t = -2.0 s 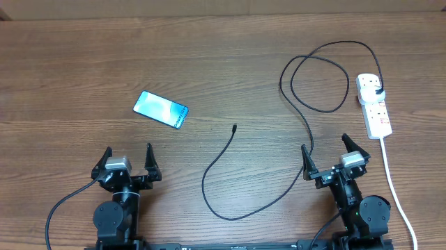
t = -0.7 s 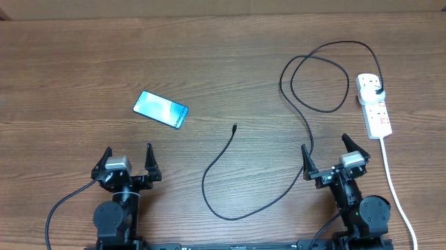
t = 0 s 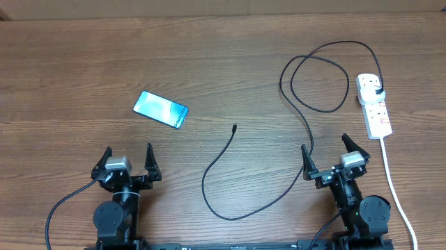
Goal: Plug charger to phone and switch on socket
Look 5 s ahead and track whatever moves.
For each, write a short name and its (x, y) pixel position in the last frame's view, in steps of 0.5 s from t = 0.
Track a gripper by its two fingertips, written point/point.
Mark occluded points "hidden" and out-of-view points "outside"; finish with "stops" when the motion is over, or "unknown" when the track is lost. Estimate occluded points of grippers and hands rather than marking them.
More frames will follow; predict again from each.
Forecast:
robot's left gripper: (111, 149)/(149, 145) (112, 149)/(149, 145) (112, 149)/(149, 145) (112, 149)/(149, 145) (111, 149)/(149, 145) (112, 149)/(149, 145) (113, 149)/(151, 147) (88, 149)/(133, 144) (92, 114)/(134, 106) (124, 115)/(158, 108) (138, 122)/(166, 101)

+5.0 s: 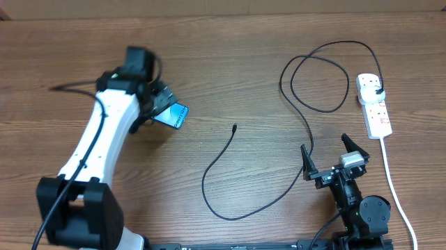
robot's left gripper: (138, 122)/(166, 101) (148, 113)/(171, 88) (149, 113)/(169, 86) (153, 119)/(171, 95) (154, 121)/(171, 97) (149, 121)/(166, 96) (146, 122)/(165, 98) (152, 131)/(170, 105) (153, 126)/(168, 98) (159, 127)/(173, 100) (152, 124)/(164, 96)

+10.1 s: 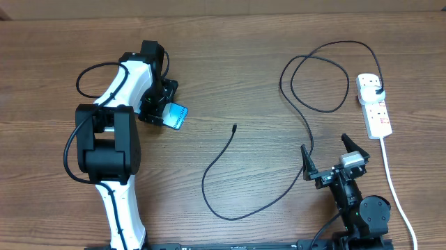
blue-screen smartphone: (161, 109) (161, 109) (161, 109) (161, 109) (161, 109) (161, 109) (161, 109) (162, 108) (166, 104) (173, 86) (197, 66)
robot's left gripper: (160, 125)/(170, 99) (160, 125)/(170, 99) (157, 124)/(170, 100) (158, 122)/(170, 101) (159, 120)/(169, 102) (159, 120)/(169, 102) (159, 120)/(169, 102) (160, 118)/(171, 101) (163, 114)/(175, 97) (166, 92)/(179, 74) (199, 71)/(209, 50)

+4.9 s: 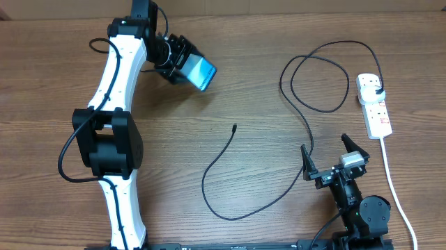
blue-screen smartphone: (192, 67) (215, 59) (218, 57) (219, 56) (219, 58) (219, 59) (219, 60) (219, 60) (219, 61) (219, 61) (218, 64)
robot's left gripper: (192, 75)/(203, 55) (214, 67)/(219, 41) (219, 65)/(221, 38) (219, 66)/(221, 38) (219, 69)/(221, 41) (219, 70)/(221, 42) (219, 70)/(221, 42) (219, 70)/(221, 42) stops
robot's right gripper: (304, 147)/(341, 136) (304, 147)/(341, 136) (304, 147)/(341, 136) (304, 147)/(341, 136) (304, 147)/(341, 136) (304, 147)/(341, 136) (304, 147)/(341, 136) (304, 146)/(341, 135) (304, 146)/(341, 135) (314, 140)/(353, 130) (302, 115)/(336, 110)

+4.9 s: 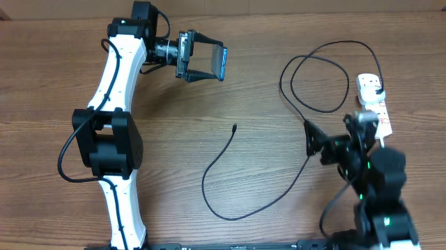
blue-screen smartphone: (219, 62) (214, 72) (219, 85) (238, 90) (250, 99) (257, 104) (261, 106) (264, 107) stops
robot's left gripper: (218, 72)/(221, 44) (214, 83)/(222, 59) (218, 96)/(229, 74) (237, 101)/(250, 80) (251, 110)/(265, 89) (262, 116)/(276, 95) (263, 116)/(276, 95) (267, 119)/(280, 98) stops
robot's right gripper: (307, 121)/(342, 116) (274, 85)/(297, 85) (265, 87)/(278, 94) (263, 95)/(279, 107) (260, 99)/(279, 112) (264, 100)/(282, 112) (268, 102)/(280, 110) (271, 104)/(279, 109) (272, 106)/(278, 109) (274, 107)/(276, 108) (276, 108)/(276, 108)

